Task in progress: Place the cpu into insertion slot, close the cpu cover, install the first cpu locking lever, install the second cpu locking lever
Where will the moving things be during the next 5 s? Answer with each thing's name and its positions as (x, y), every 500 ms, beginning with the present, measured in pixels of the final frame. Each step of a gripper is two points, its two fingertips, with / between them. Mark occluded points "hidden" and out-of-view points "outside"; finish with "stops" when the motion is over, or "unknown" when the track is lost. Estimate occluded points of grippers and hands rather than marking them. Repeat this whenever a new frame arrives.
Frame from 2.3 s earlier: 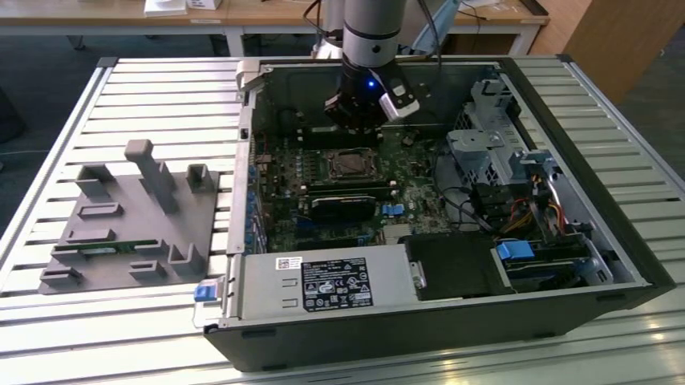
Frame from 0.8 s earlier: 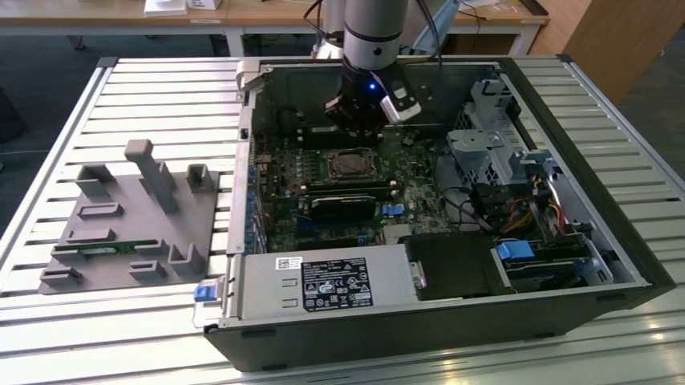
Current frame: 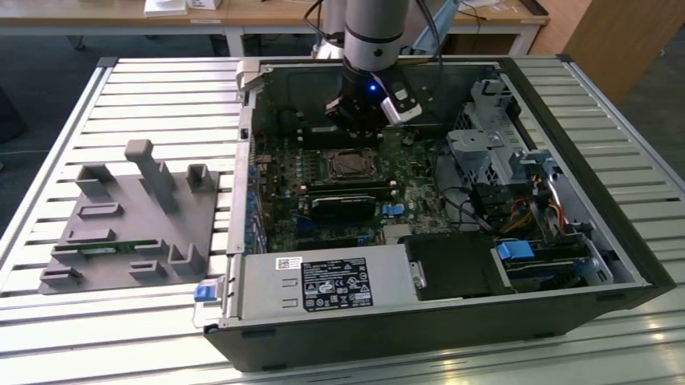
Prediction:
gripper: (359, 151)/(358, 151) (359, 152)/(359, 152) (360, 154)/(359, 154) (360, 158)/(360, 158) (361, 161)/(361, 161) (362, 157)/(361, 157) (362, 155)/(362, 155) (363, 159)/(363, 159) (364, 165)/(364, 165) (366, 171)/(365, 171) (366, 175)/(366, 175)

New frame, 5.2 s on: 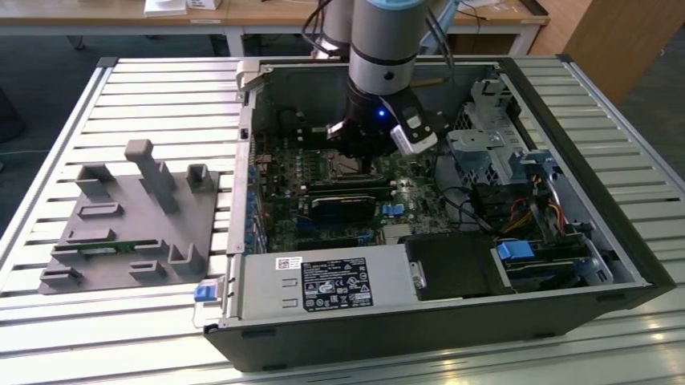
gripper: (364, 176)/(364, 176) (356, 177)/(356, 177) (352, 177)/(351, 177) (351, 179)/(350, 179) (349, 178)/(349, 178) (347, 180)/(346, 180) (338, 182)/(338, 182) stops

